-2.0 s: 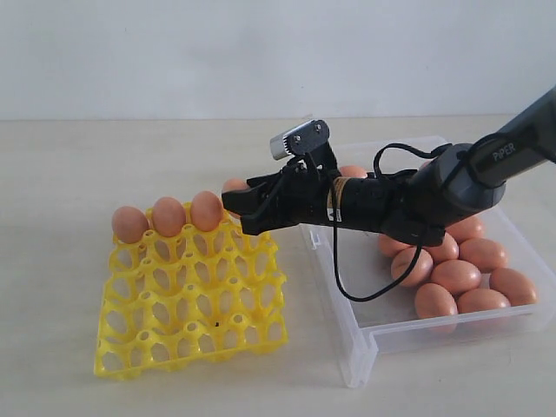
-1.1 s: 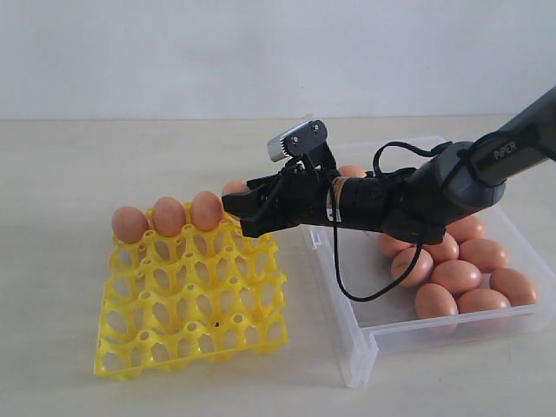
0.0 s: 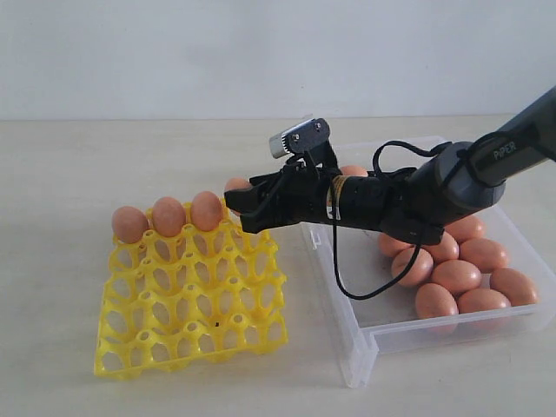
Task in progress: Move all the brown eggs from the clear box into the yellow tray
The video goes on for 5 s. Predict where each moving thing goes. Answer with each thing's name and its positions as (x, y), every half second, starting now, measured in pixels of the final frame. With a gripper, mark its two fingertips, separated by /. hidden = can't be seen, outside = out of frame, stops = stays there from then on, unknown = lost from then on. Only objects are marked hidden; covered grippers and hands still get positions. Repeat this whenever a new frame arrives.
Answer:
brown egg: (239, 194) (240, 196) (239, 205) stops
brown egg: (440, 247) (440, 247) (450, 244) (450, 244) (450, 244) (450, 244) (450, 244) (450, 245) (449, 247) (445, 232) (411, 194)
brown egg: (397, 241) (397, 241) (405, 239) (409, 236) (409, 236) (409, 236) (409, 236) (407, 236) (402, 235) (397, 232) (391, 229)
brown egg: (412, 267) (412, 267) (420, 265) (424, 265) (424, 265) (424, 265) (424, 265) (423, 266) (419, 271) (416, 267) (413, 260)
brown egg: (455, 276) (455, 276) (465, 276) (468, 276) (468, 276) (468, 276) (468, 276) (468, 276) (467, 277) (466, 275) (464, 271)
brown egg: (351, 179) (351, 179) (360, 175) (369, 174) (362, 174) (369, 174) (366, 174) (365, 174) (365, 174) stops
clear plastic box: (419, 249) (419, 249) (428, 248) stops
robot's right gripper: (231, 200)/(252, 187) (230, 201)/(254, 187) (230, 202)/(265, 182) (307, 75)/(307, 75) (454, 203)/(454, 203) (465, 218)/(465, 218) (438, 243)/(475, 219) (433, 229)/(461, 211) (428, 254)/(454, 235) (428, 259)/(451, 242) (411, 189)/(439, 174)

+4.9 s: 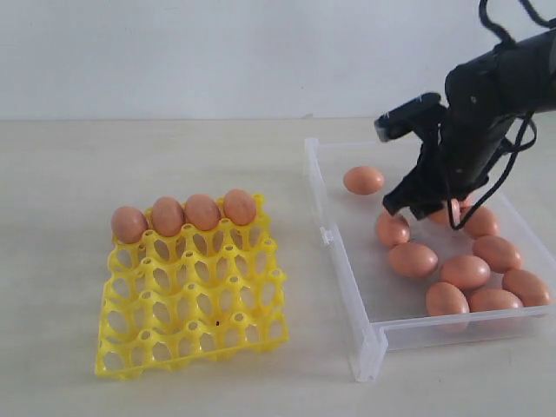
brown egg: (441, 210) (289, 127) (193, 133) (133, 200) (126, 220) (122, 242) (122, 247) (127, 246) (132, 246) stops
brown egg: (392, 229) (389, 229) (396, 220) (409, 205) (417, 202) stops
brown egg: (413, 260) (414, 262) (418, 265) (424, 268) stops
brown egg: (363, 180) (366, 174) (373, 174) (383, 177) (387, 173) (383, 174) (383, 173) hidden (393, 175) (395, 179) (398, 181)
robot's right gripper: (418, 216)/(444, 201) (296, 127)/(325, 111) (132, 126)/(165, 109) (92, 209)/(116, 187) (108, 230)/(131, 208) (103, 263)/(122, 237) (102, 261)/(122, 236) (101, 253)/(126, 226) (102, 198)/(133, 176) (207, 55)/(207, 55) (441, 116)/(441, 116)

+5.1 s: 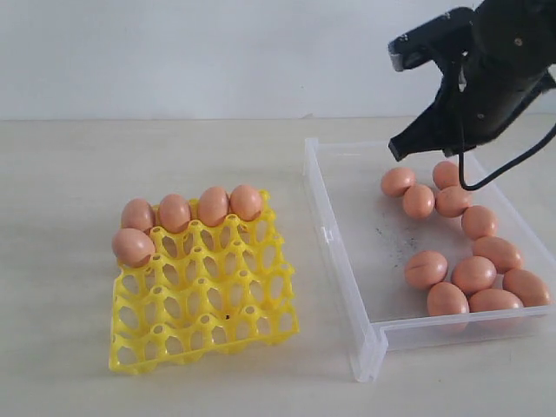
brown egg: (419, 202) (419, 202) (414, 201) (414, 202) (417, 187) hidden hidden hidden (155, 165) (162, 212) (168, 219)
brown egg: (398, 182) (398, 182) (392, 180) (385, 175) (386, 178) (387, 177) (387, 176) (387, 175) hidden (387, 175) (387, 175)
robot's right gripper: (448, 146)/(448, 146) (407, 191)/(427, 188) (392, 201)/(430, 198) (390, 203)/(426, 199) (398, 197)/(426, 191) (363, 142)/(391, 138) (281, 143)/(310, 131) (195, 110)/(229, 98) (132, 167)/(162, 151) (140, 213)/(168, 196) (147, 222)/(174, 204)

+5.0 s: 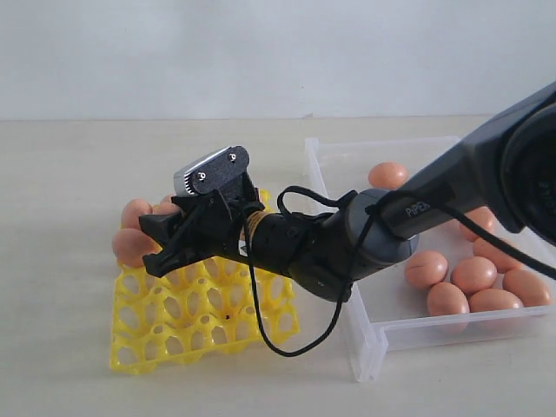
brown egg: (168, 219) (171, 218) (171, 220) (172, 226) (172, 233) (173, 238) stops
robot's right gripper: (147, 222)/(174, 204) (152, 220)/(179, 202) (151, 222)/(177, 204) (149, 225)/(176, 206) (147, 177)/(177, 159) (449, 188)/(449, 188) (408, 248)/(440, 237) (403, 283)/(455, 279) (390, 276)/(436, 270) (387, 271)/(434, 267) (395, 281)/(432, 280)

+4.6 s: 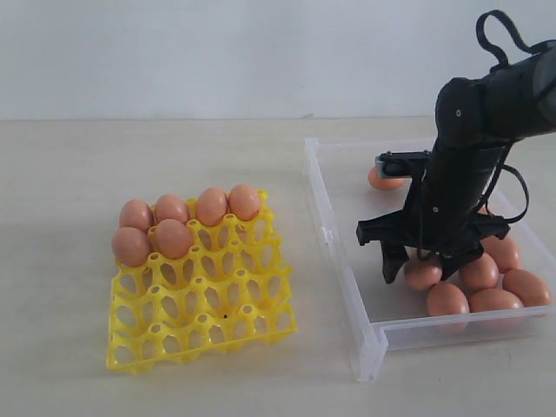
brown egg: (422, 271) (421, 273) (419, 274) (406, 251) (326, 184) (227, 160) (204, 219) (208, 214) (208, 215) (204, 220) (202, 225)
brown egg: (387, 175) (389, 179) (393, 185) (405, 199) (427, 223) (443, 242) hidden hidden hidden (443, 243) (443, 243)
yellow egg tray: (200, 281) (200, 281) (200, 281) (200, 281) (200, 281) (200, 281) (200, 281) (200, 281) (200, 281) (198, 281) (189, 280)
robot's right gripper: (387, 275)/(435, 272) (395, 281)/(432, 280) (389, 283)/(438, 279) (394, 279)/(429, 276) (310, 173)/(341, 163) (201, 158)/(233, 141) (185, 220)/(212, 196) (193, 211)/(221, 190) (192, 222)/(218, 198) (186, 228)/(210, 202) (182, 233)/(206, 209)

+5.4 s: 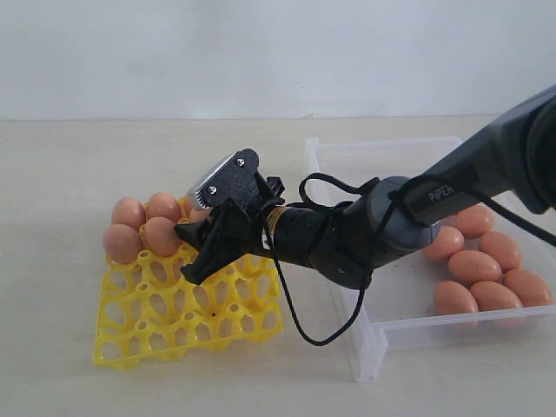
brown egg: (474, 268) (474, 268) (474, 268) (474, 268) (475, 268) (476, 268) (479, 270) (471, 259) (428, 212) (338, 187) (269, 215)
brown egg: (443, 243) (443, 243) (443, 243) (443, 243) (443, 243) (442, 244) (440, 246) (432, 234) (427, 213) (426, 202) (424, 199)
robot's right gripper: (182, 232)/(206, 208) (178, 230)/(208, 201) (201, 150)/(228, 130) (421, 148)/(421, 148) (458, 256)/(484, 223) (462, 280)/(481, 243) (460, 289)/(473, 260) (457, 276)/(474, 250) (415, 219)/(442, 200) (303, 169)/(329, 157) (247, 217)/(270, 199)

